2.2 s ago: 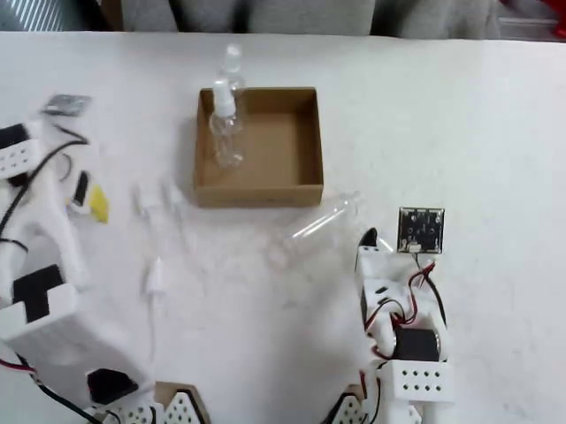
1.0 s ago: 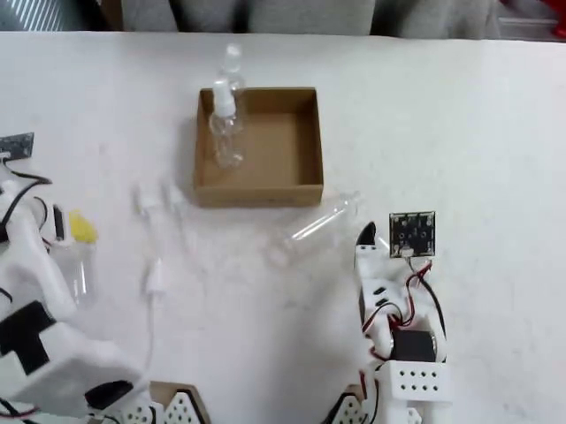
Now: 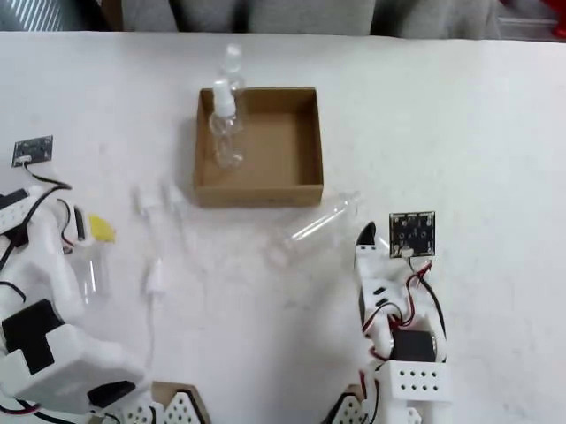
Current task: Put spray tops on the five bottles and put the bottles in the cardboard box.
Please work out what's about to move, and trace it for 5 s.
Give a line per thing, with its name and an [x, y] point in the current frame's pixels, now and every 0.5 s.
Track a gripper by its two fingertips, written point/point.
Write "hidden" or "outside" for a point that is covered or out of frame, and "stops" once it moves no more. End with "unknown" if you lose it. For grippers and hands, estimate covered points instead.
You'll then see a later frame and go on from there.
clear plastic bottle: [89, 261] [92, 261] [95, 259] [98, 260] [99, 261] [99, 262] [99, 264] [86, 274] [78, 280] stops
left gripper: [68, 245]/[115, 240] [74, 248]/[123, 246] [77, 247]/[119, 245] [79, 244]/[123, 240] [80, 244]/[124, 240] [80, 246]/[124, 244] [82, 247]/[120, 245] [68, 259]/[105, 256] [60, 263]/[96, 259] stops
right gripper: [372, 222]/[400, 224] [372, 222]/[400, 224] [372, 222]/[400, 224] [372, 222]/[400, 224] [372, 222]/[400, 224] [372, 222]/[400, 224] [372, 222]/[400, 224] [372, 223]/[400, 224] [298, 219]/[345, 196] [240, 236]/[281, 207] [187, 258]/[215, 229]

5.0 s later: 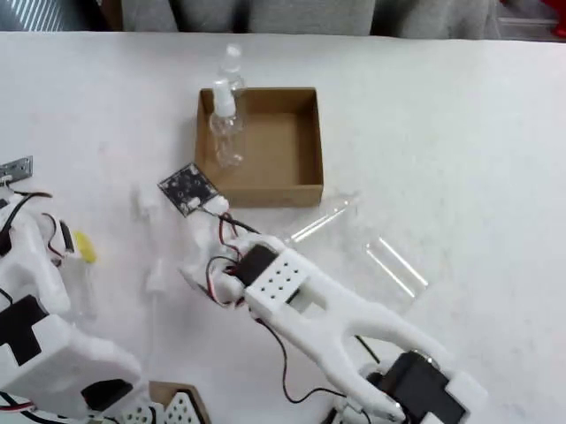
right gripper: [187, 258]/[215, 229] [178, 253]/[205, 225] [175, 249]/[200, 223] [196, 253]/[221, 227] [202, 248]/[229, 222] [164, 219]/[192, 195] [160, 215]/[187, 192] [160, 216]/[187, 193] [162, 216]/[187, 194] [168, 216]/[188, 198] [173, 217]/[189, 203]

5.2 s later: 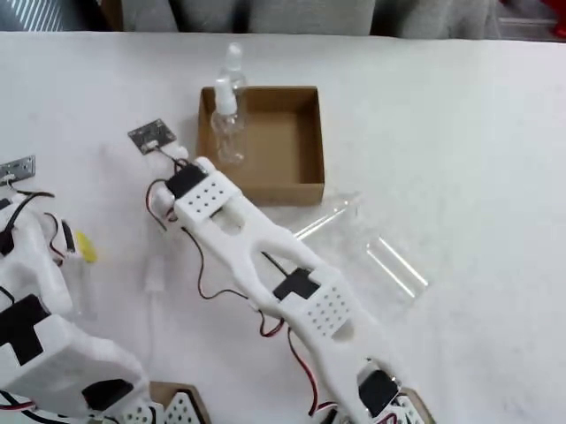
clear plastic bottle: [76, 281] [76, 281] [76, 281] [76, 281] [76, 281] [76, 281] [74, 277] [70, 269] [84, 238] [136, 187] [215, 190]
white spray top with tube: hidden hidden hidden hidden hidden hidden hidden hidden hidden [418, 168] [438, 169]
left gripper: [58, 265]/[94, 261] [58, 265]/[94, 261] [58, 265]/[94, 261] [58, 265]/[94, 261] [58, 265]/[94, 261] [58, 265]/[94, 261] [56, 261]/[92, 257] [51, 250]/[89, 245] [62, 214]/[107, 208] [109, 157]/[168, 151] [194, 159]/[253, 167]
right gripper: [175, 217]/[189, 205] [216, 230]/[231, 220] [248, 242]/[264, 233] [244, 250]/[259, 240] [242, 257]/[257, 247] [239, 264]/[254, 254] [248, 259]/[263, 250] [274, 236]/[291, 228] [325, 202]/[348, 197] [400, 161]/[437, 162] [418, 157]/[458, 162]

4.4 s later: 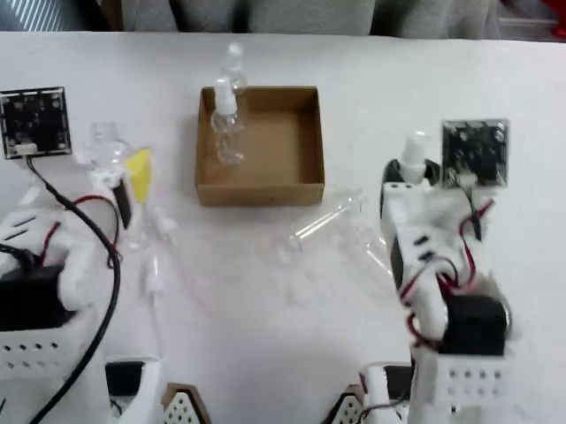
clear plastic bottle: [117, 187] [212, 187] [227, 203] [242, 218] [245, 223] [246, 226] [247, 229] stops
white spray top with tube: [412, 166] [443, 176] [417, 142] [391, 109] [363, 104] [335, 107] [306, 109] [283, 127] [264, 148] [264, 166] [264, 184]
left gripper: [89, 157]/[148, 148] [190, 155]/[250, 163] [207, 172]/[265, 184] [225, 188]/[280, 206] [230, 193]/[284, 212] [233, 195]/[286, 215] [236, 197]/[288, 218] stops
right gripper: [394, 160]/[430, 161] [424, 164]/[463, 169] [397, 129]/[439, 133] [371, 94]/[414, 97] [343, 88]/[386, 90] [315, 90]/[357, 90] [288, 92]/[328, 89] [264, 115]/[301, 110] [246, 142]/[280, 135] [245, 161]/[280, 154] [244, 181]/[281, 173]

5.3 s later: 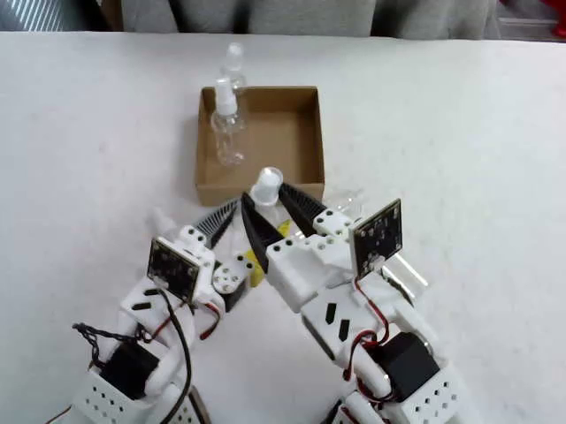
clear plastic bottle: [250, 232] [247, 231] [241, 224] [218, 195] [220, 173] [223, 152] [225, 137] [225, 146] stops
white spray top with tube: [264, 194] [258, 191] [249, 186] [214, 162] [216, 140] [219, 118] [222, 103] [226, 117] stops
left gripper: [239, 200]/[290, 220] [236, 198]/[288, 217] [229, 192]/[281, 209] [197, 163]/[254, 173] [199, 142]/[254, 150] [202, 122]/[254, 128] [205, 108]/[255, 113] [213, 117]/[256, 125] [214, 114]/[257, 121] [215, 115]/[257, 123] [217, 118]/[258, 125]
right gripper: [244, 193]/[281, 184] [246, 195]/[283, 172] [274, 198]/[314, 176] [334, 221]/[373, 216] [338, 224]/[375, 221] [342, 227]/[377, 226] [346, 228]/[379, 229] stops

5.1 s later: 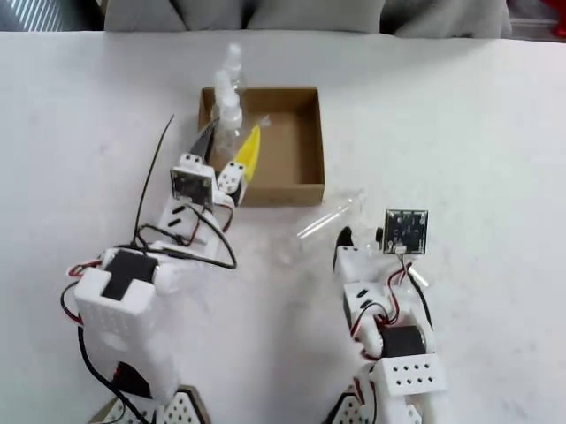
clear plastic bottle: [229, 147] [231, 147] [233, 149] [234, 151] [237, 155] [238, 164] stops
white spray top with tube: [231, 117] [233, 117] [234, 120] [235, 123] [238, 126] [240, 142] stops
left gripper: [218, 118]/[258, 125] [218, 121]/[259, 128] [220, 125]/[260, 132] [221, 129]/[262, 136] [223, 132]/[265, 141] [220, 145]/[279, 163] [210, 149]/[271, 166] [200, 171]/[264, 187] [156, 204]/[203, 210] [148, 215]/[189, 217] [150, 222]/[187, 220]

